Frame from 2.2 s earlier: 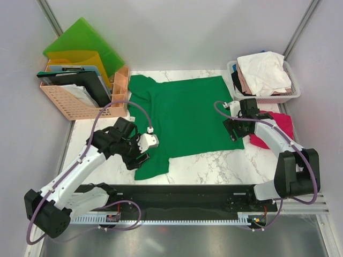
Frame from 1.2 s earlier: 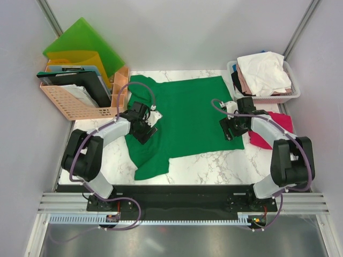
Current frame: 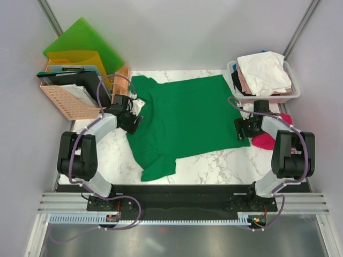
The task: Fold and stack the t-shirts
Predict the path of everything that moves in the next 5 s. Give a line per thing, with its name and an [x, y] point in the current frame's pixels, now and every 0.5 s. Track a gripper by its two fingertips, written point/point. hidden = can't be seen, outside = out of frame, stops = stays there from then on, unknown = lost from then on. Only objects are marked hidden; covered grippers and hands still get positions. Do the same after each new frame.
robot's left gripper: [125, 124]/[135, 131] [109, 102]/[125, 110] [120, 115]/[135, 123] [127, 120]/[141, 128] [131, 132]/[143, 141] [148, 153]/[152, 171] [153, 150]/[157, 169] [162, 158]/[164, 178] [169, 166]/[168, 184] [172, 170]/[172, 170] [169, 163]/[169, 163]
robot's right gripper: [238, 139]/[250, 135] [251, 109]/[272, 102] [239, 118]/[257, 113] [238, 127]/[255, 122] [236, 136]/[252, 131] [237, 140]/[252, 135] [236, 142]/[251, 137] [237, 143]/[250, 139] stops

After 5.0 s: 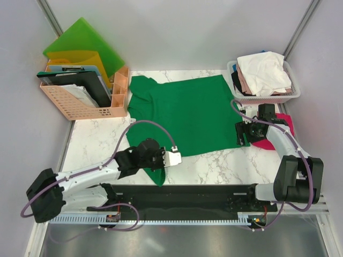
robot's left gripper: [167, 160]/[167, 160] [160, 152]/[160, 152] [164, 149]/[164, 149] [171, 159]/[171, 167] [161, 147]/[164, 160] [142, 120]/[151, 131] [149, 115]/[157, 125] [156, 111]/[164, 119] [151, 118]/[161, 127] [147, 129]/[157, 138] [143, 131]/[153, 142]
robot's right gripper: [237, 143]/[249, 139] [236, 143]/[249, 139] [237, 143]/[249, 139] [237, 143]/[249, 139] [237, 143]/[249, 138] [238, 137]/[250, 131] [237, 135]/[250, 130] [219, 109]/[231, 103] [212, 116]/[225, 111] [213, 124]/[226, 118] [217, 141]/[229, 134]

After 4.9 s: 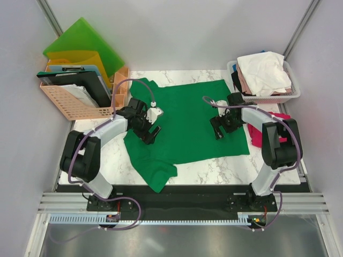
green t-shirt: [183, 127] [183, 127] [183, 127] [183, 127] [183, 131] [183, 138] [183, 142] stops
robot's left gripper: [143, 131]/[153, 142] [145, 129]/[155, 140] [141, 126]/[153, 136] [140, 123]/[153, 132] [145, 127]/[157, 136] [139, 137]/[151, 147] [136, 142]/[147, 152] [131, 116]/[145, 129] [145, 86]/[158, 97] [142, 85]/[155, 92] [140, 89]/[153, 95]
robot's right gripper: [216, 138]/[228, 131] [218, 137]/[231, 129] [211, 121]/[225, 114] [210, 119]/[224, 113] [210, 119]/[224, 114] [212, 128]/[225, 122] [216, 139]/[230, 132] [220, 123]/[236, 115] [219, 116]/[234, 107] [220, 125]/[235, 116] [219, 129]/[234, 120]

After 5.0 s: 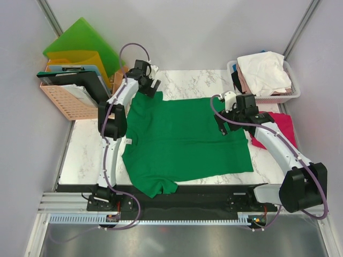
robot's left gripper: [140, 90]/[153, 96] [143, 92]/[149, 96] [144, 93]/[148, 94] [146, 94]/[146, 94] [142, 96]/[149, 99] [141, 95]/[149, 99] [139, 83]/[153, 89] [140, 88]/[153, 94] [143, 92]/[153, 96] [148, 97]/[148, 97] [146, 103]/[146, 103]
robot's right gripper: [219, 129]/[234, 120] [220, 134]/[234, 125] [220, 136]/[234, 127] [220, 136]/[234, 127] [219, 137]/[233, 128] [219, 138]/[233, 129] [218, 141]/[232, 132] [217, 140]/[230, 131] stops

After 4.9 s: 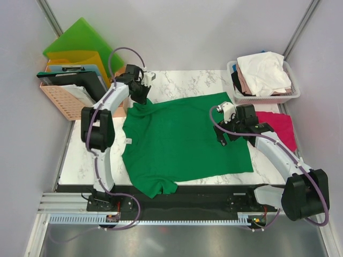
robot's left gripper: [146, 104]/[146, 104] [140, 120]/[151, 126] [138, 116]/[149, 121] [144, 100]/[155, 105] [145, 121]/[154, 125] [146, 127]/[146, 127] [137, 130]/[147, 136] [136, 135]/[145, 140] [127, 130]/[138, 134] [125, 131]/[134, 133] [129, 135]/[134, 137]

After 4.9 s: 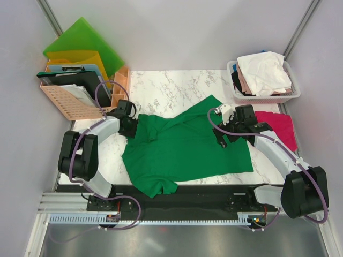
green t-shirt: [185, 147] [185, 147] [184, 146] [183, 143] [181, 140] stops
robot's left gripper: [129, 135]/[134, 137] [126, 127]/[136, 130] [133, 125]/[144, 128] [134, 121]/[148, 126] [137, 110]/[151, 114] [137, 109]/[151, 113] [118, 81]/[136, 88] [117, 115]/[134, 123] [121, 122]/[137, 130] [120, 124]/[136, 132] [116, 125]/[133, 133]
robot's right gripper: [217, 142]/[229, 131] [217, 142]/[229, 131] [217, 142]/[229, 131] [217, 142]/[229, 132] [217, 143]/[229, 133] [217, 143]/[229, 133] [216, 144]/[228, 133] [219, 123]/[234, 113] [211, 91]/[225, 86] [210, 88]/[224, 85] [214, 87]/[230, 84]

